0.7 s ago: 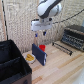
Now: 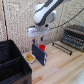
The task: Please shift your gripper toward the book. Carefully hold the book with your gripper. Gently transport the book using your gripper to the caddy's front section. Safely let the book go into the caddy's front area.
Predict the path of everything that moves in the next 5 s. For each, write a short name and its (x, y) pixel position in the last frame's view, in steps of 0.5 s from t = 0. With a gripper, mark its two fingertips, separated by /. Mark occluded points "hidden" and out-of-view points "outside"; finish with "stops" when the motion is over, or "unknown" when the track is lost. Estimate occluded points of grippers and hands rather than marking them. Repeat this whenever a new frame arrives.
dark blue book: (39, 54) (39, 54) (39, 54) (39, 54) (39, 54) (40, 52) (41, 44) (43, 37) (45, 33) (48, 29) (43, 31)
gripper: (42, 40)/(35, 41) (41, 46)/(34, 47) (41, 49)/(34, 51) (41, 51)/(35, 52) (39, 51)/(37, 52) (40, 49)/(38, 50) (40, 40)/(39, 40) (44, 32)/(42, 32) (47, 27)/(44, 27) (48, 24)/(46, 24) (45, 27)/(42, 27)

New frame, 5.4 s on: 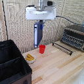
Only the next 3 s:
dark blue book: (39, 33) (33, 33) (26, 38) (19, 44) (13, 51) (9, 58) (8, 62)
gripper: (41, 28)/(39, 28) (36, 28)/(34, 28) (30, 32)/(28, 31) (25, 36)/(23, 36) (19, 44)/(17, 43) (14, 51)/(12, 50) (15, 57)/(13, 56)

